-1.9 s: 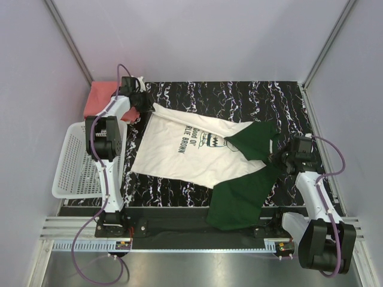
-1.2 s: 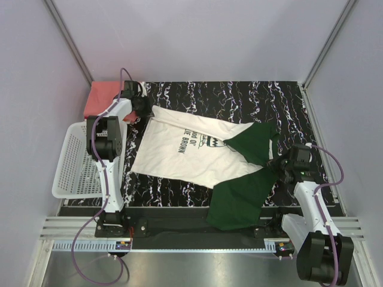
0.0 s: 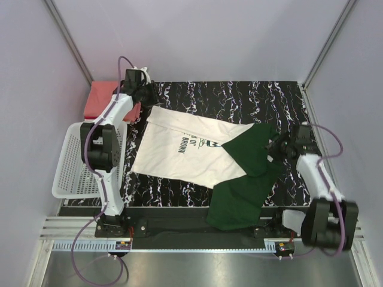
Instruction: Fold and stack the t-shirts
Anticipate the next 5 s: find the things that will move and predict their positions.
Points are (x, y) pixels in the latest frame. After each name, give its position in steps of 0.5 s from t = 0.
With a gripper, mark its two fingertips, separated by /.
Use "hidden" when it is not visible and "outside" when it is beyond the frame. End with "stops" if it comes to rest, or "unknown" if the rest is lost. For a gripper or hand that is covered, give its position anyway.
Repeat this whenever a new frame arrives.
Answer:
white and green printed t-shirt: (211, 161) (211, 161) (212, 160) (221, 154) (226, 151) stops
robot's left gripper: (159, 103)/(162, 102) (161, 120)/(165, 119) (156, 120)/(161, 118) (157, 112)/(162, 110) (153, 116)/(159, 115) (153, 121)/(158, 120) (156, 120)/(156, 120) (156, 116)/(156, 116) (155, 123)/(156, 122) (159, 112)/(165, 110) (188, 118)/(195, 118)
robot's right gripper: (264, 148)/(267, 152) (266, 134)/(272, 140) (273, 127)/(273, 127) (279, 111)/(280, 111) (286, 104)/(290, 110) (283, 121)/(287, 127) (282, 123)/(286, 129) (282, 123)/(286, 129) (281, 122)/(285, 128) (269, 146)/(273, 152) (259, 149)/(263, 156)

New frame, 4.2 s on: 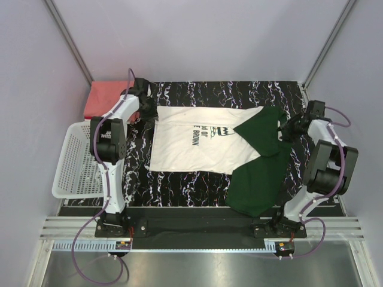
robot's left gripper: (153, 121)/(158, 120) (178, 111)/(185, 110) (184, 125)/(191, 124) (184, 123)/(192, 123) (192, 126)/(199, 125) stops
robot's right gripper: (276, 131)/(280, 137) (268, 147)/(271, 153) (258, 150)/(262, 157) (262, 151)/(264, 153) (265, 143)/(265, 144) (264, 130)/(264, 130) (262, 133)/(266, 137) (251, 142)/(260, 148) (252, 139)/(261, 145) (253, 138)/(260, 142) (253, 143)/(259, 146)

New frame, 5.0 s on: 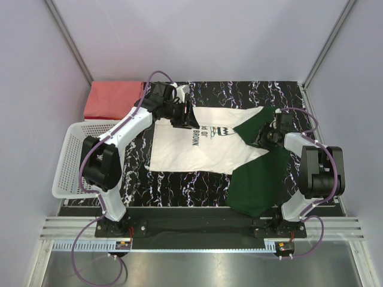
robot's left gripper: (192, 127)/(199, 127) (191, 127)/(199, 127) (197, 138)/(205, 136) (219, 149)/(227, 147) (231, 149)/(239, 146) (235, 150)/(242, 147) (244, 142)/(244, 142) (242, 143)/(242, 143) (239, 146)/(239, 146) (234, 151)/(237, 151) (217, 126)/(223, 124)
robot's right gripper: (252, 143)/(259, 146) (254, 138)/(254, 138) (253, 148)/(254, 153) (270, 131)/(273, 138) (271, 152)/(275, 159) (269, 161)/(272, 169) (273, 159)/(273, 159) (275, 163)/(275, 163) (272, 170)/(272, 170) (271, 173)/(272, 176) (284, 131)/(288, 138)

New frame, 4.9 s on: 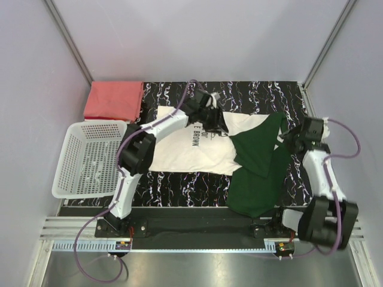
white and green printed t-shirt: (226, 154) (226, 154) (226, 154) (226, 154) (226, 152) (232, 146) (235, 143) stops
robot's left gripper: (221, 133)/(228, 132) (197, 115)/(203, 113) (194, 116)/(199, 113) (194, 116)/(199, 113) (194, 116)/(199, 113) (193, 112)/(198, 108) (191, 109)/(196, 105) (181, 114)/(189, 112) (160, 159)/(170, 158) (157, 164)/(168, 163) (161, 156)/(173, 157)
robot's right gripper: (282, 136)/(286, 144) (285, 114)/(289, 121) (284, 110)/(286, 117) (283, 112)/(284, 118) (285, 115)/(285, 115) (289, 109)/(289, 109) (289, 102)/(289, 105) (293, 94)/(295, 103) (276, 107)/(282, 124) (270, 125)/(272, 143) (285, 146)/(288, 162)

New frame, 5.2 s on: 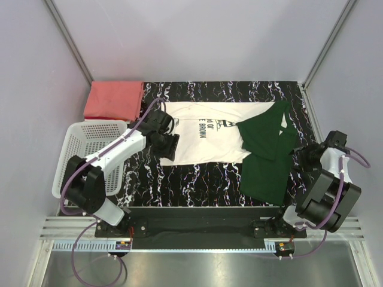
white and green printed t-shirt: (235, 143) (235, 143) (235, 143) (235, 142) (236, 141) (236, 141) (236, 141) (236, 141) (236, 138) (235, 134) (234, 129)
robot's left gripper: (164, 157)/(174, 160) (167, 157)/(177, 161) (168, 157)/(178, 162) (165, 157)/(175, 162) (163, 164)/(172, 169) (159, 161)/(168, 167) (164, 164)/(164, 164) (165, 156)/(165, 156) (162, 151)/(162, 151) (167, 138)/(167, 138) (167, 129)/(167, 129)
robot's right gripper: (289, 156)/(292, 167) (285, 173)/(288, 183) (286, 174)/(290, 184) (287, 178)/(287, 178) (293, 163)/(293, 163) (287, 164)/(287, 164) (289, 164)/(289, 164) (291, 164)/(291, 164) (290, 166)/(290, 166) (294, 149)/(294, 149) (295, 132)/(295, 132)

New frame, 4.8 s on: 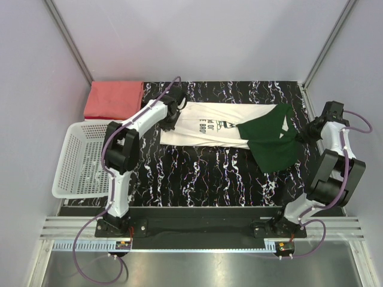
white and green printed t-shirt: (235, 130) (233, 127) (232, 124) (230, 122) (229, 122) (229, 121) (229, 121) (229, 121) (229, 122) (229, 123) (230, 128)
robot's left gripper: (166, 131)/(166, 131) (166, 126)/(166, 126) (164, 124)/(164, 124) (163, 122)/(163, 122) (163, 122)/(163, 122) (159, 120)/(165, 122) (162, 121)/(171, 124) (163, 131)/(171, 134) (163, 133)/(167, 135) (163, 138)/(164, 138) (159, 147)/(166, 150)
robot's right gripper: (295, 139)/(295, 139) (289, 123)/(289, 123) (286, 115)/(286, 115) (284, 109)/(284, 109) (280, 110)/(280, 110) (278, 104)/(281, 106) (281, 117)/(285, 122) (292, 128)/(295, 133) (287, 137)/(291, 143) (292, 142)/(292, 142) (295, 143)/(297, 146)

